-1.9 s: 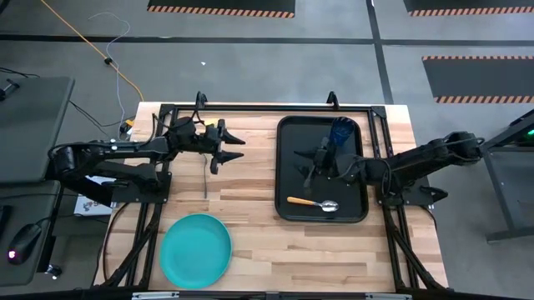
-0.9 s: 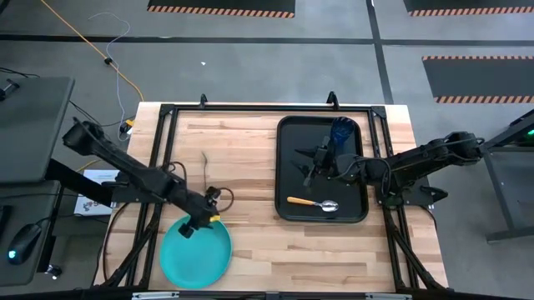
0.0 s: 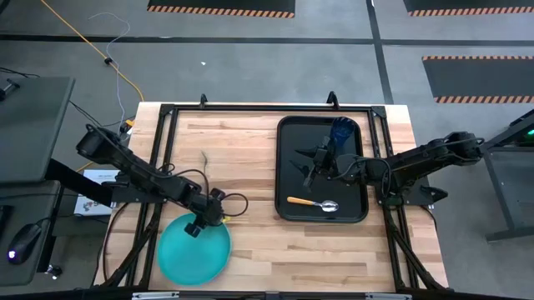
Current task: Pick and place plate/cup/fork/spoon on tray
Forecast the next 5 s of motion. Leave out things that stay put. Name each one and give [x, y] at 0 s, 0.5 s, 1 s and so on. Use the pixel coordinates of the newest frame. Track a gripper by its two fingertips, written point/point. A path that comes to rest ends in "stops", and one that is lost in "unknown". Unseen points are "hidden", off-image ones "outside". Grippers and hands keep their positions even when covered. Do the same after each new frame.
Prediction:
teal plate: [194, 249] [192, 248] [233, 215] [273, 182] [302, 157] [309, 151] [310, 153] stops
left gripper: [204, 226]/[203, 225] [203, 224]/[201, 223] [234, 189]/[232, 189] [264, 154]/[262, 155] [287, 130]/[284, 132] [294, 126]/[291, 128] [295, 128]/[292, 130] [285, 130]/[283, 132] [257, 129]/[258, 134] [230, 128]/[234, 135] [212, 151]/[212, 161]
right gripper: [294, 150]/[290, 160] [294, 150]/[290, 160] [298, 160]/[294, 172] [301, 170]/[299, 184] [303, 176]/[301, 192] [303, 177]/[301, 193] [303, 176]/[301, 192] stops

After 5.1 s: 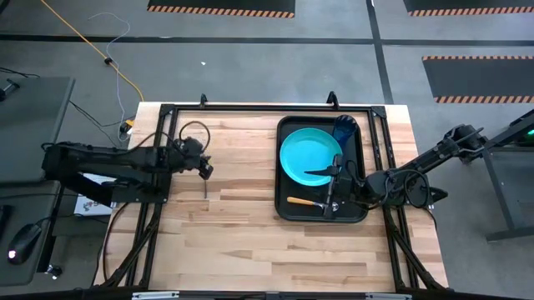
blue metallic fork: [205, 175] [205, 175] [205, 175] [208, 172] [211, 169] [214, 168] [216, 168] [221, 167] [228, 164] [233, 159] [236, 151]
left gripper: [209, 158]/[208, 169] [206, 166]/[204, 175] [208, 170]/[204, 174] [212, 167]/[209, 169] [215, 164]/[213, 164] [220, 162]/[218, 161] [224, 161]/[223, 160] [230, 161]/[229, 159] [239, 161]/[237, 160] [245, 160]/[243, 158] [249, 154]/[247, 152]
right gripper: [304, 172]/[301, 188] [303, 169]/[300, 186] [302, 166]/[300, 179] [302, 166]/[300, 179] [302, 166]/[300, 179] [302, 166]/[300, 178] [302, 165]/[300, 178] [300, 162]/[297, 174] [296, 153]/[292, 163] [290, 148]/[286, 154] [276, 155]/[276, 158]

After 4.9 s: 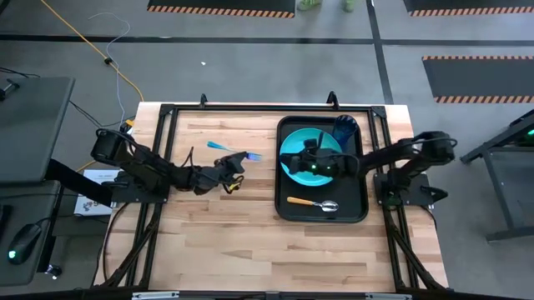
blue metallic fork: [235, 151] [239, 150] [239, 147] [239, 144] [239, 142] stops
left gripper: [248, 154]/[246, 152] [252, 152]/[250, 151] [250, 150]/[248, 149] [249, 148]/[247, 146] [249, 146]/[247, 144] stops
right gripper: [278, 155]/[278, 158] [268, 156]/[269, 158] [265, 157]/[266, 159] [263, 158]/[264, 160] [262, 160]/[264, 161] [262, 161]/[264, 162] [263, 160]/[263, 162] [265, 158]/[262, 162] [266, 158]/[262, 163] [266, 160]/[262, 165] [265, 161]/[261, 167]

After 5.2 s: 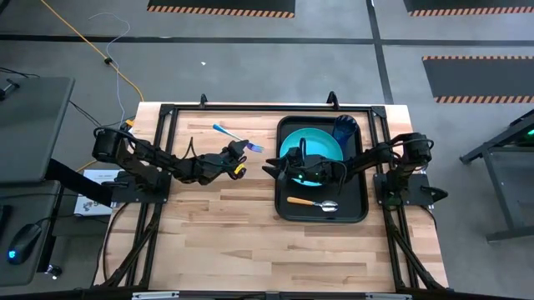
blue metallic fork: [239, 139] [239, 139] [240, 142] [242, 146] [244, 150] [245, 154] [264, 160] [282, 165] [300, 171] [297, 184] [284, 189]
left gripper: [249, 142]/[248, 140] [249, 142]/[248, 140] [250, 144]/[249, 142] [252, 149]/[251, 147] [254, 154]/[253, 152] [256, 158]/[255, 157] [246, 161]/[245, 164] [237, 163]/[236, 171] [227, 165]/[227, 178] [224, 161]/[225, 173] [227, 157]/[229, 168]
right gripper: [265, 161]/[261, 167] [265, 159]/[261, 168] [259, 164]/[259, 175] [261, 164]/[262, 172] [263, 164]/[264, 170] [264, 163]/[266, 167] [280, 171]/[281, 175] [295, 179]/[297, 182] [310, 187]/[312, 190] [314, 198]/[314, 201] [305, 200]/[305, 203]

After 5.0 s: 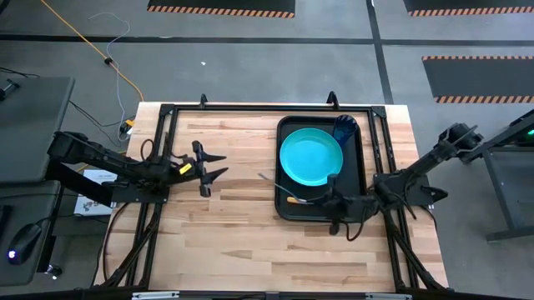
blue metallic fork: [284, 189] [300, 197] [306, 197] [307, 196] [308, 194] [309, 193] stops
right gripper: [305, 200]/[305, 203] [318, 205]/[318, 208] [324, 203]/[324, 206] [325, 202]/[325, 204] [327, 200]/[327, 203] [328, 199]/[328, 201] [328, 198]/[328, 200] [329, 197]/[329, 199] [328, 195]/[328, 199] [324, 189]/[325, 203] [324, 185]/[325, 202]

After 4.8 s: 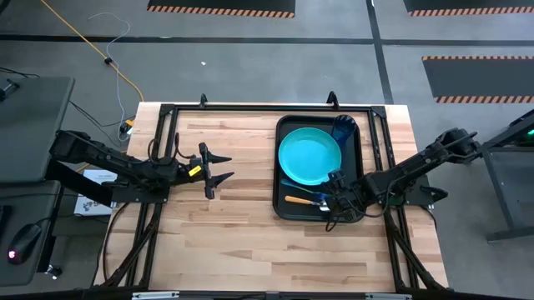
left gripper: [232, 158]/[234, 172] [230, 153]/[234, 167] [230, 152]/[234, 166] [223, 155]/[224, 162] [217, 160]/[217, 161] [212, 168]/[212, 169] stops
right gripper: [322, 187]/[324, 204] [326, 182]/[328, 199] [335, 179]/[336, 191] [328, 178]/[329, 184] [323, 178]/[324, 179] [323, 179]/[324, 181] [325, 177]/[326, 179] [329, 170]/[329, 171] [333, 167]/[333, 169] [335, 170]/[335, 172] [336, 170]/[336, 172]

